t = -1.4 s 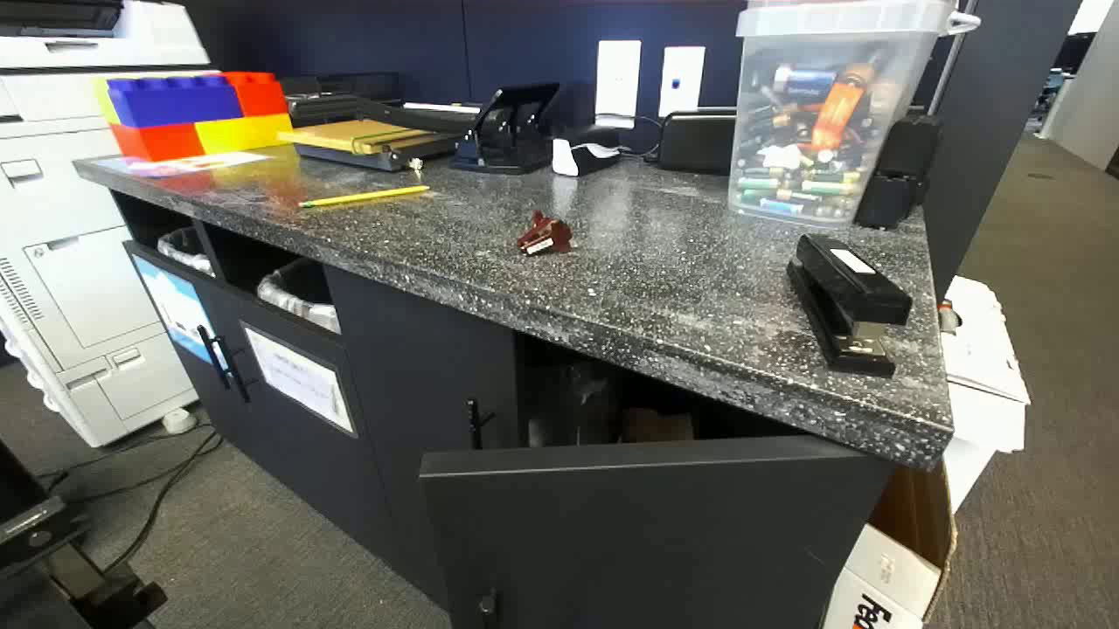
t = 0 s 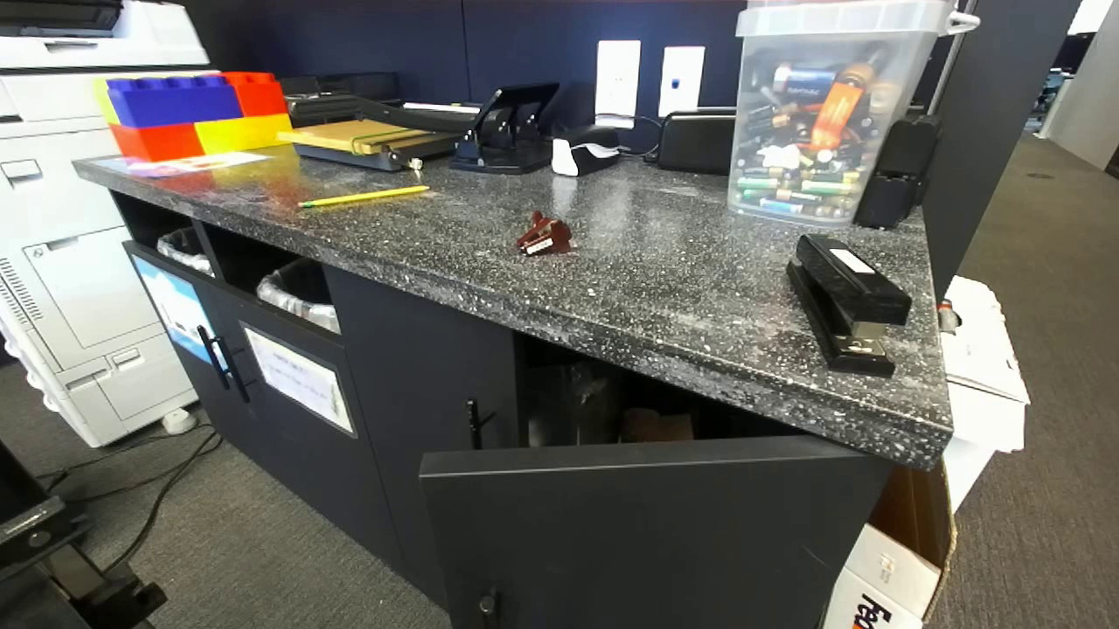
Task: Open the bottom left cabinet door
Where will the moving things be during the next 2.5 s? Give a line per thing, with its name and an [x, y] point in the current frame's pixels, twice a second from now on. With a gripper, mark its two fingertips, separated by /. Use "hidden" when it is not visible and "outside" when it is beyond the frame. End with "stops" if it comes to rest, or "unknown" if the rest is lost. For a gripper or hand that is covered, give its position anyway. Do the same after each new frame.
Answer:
black robot gripper: outside outside [308, 328]/[290, 325] [379, 426]/[366, 426] [443, 450]/[432, 448] [481, 444]/[472, 444]

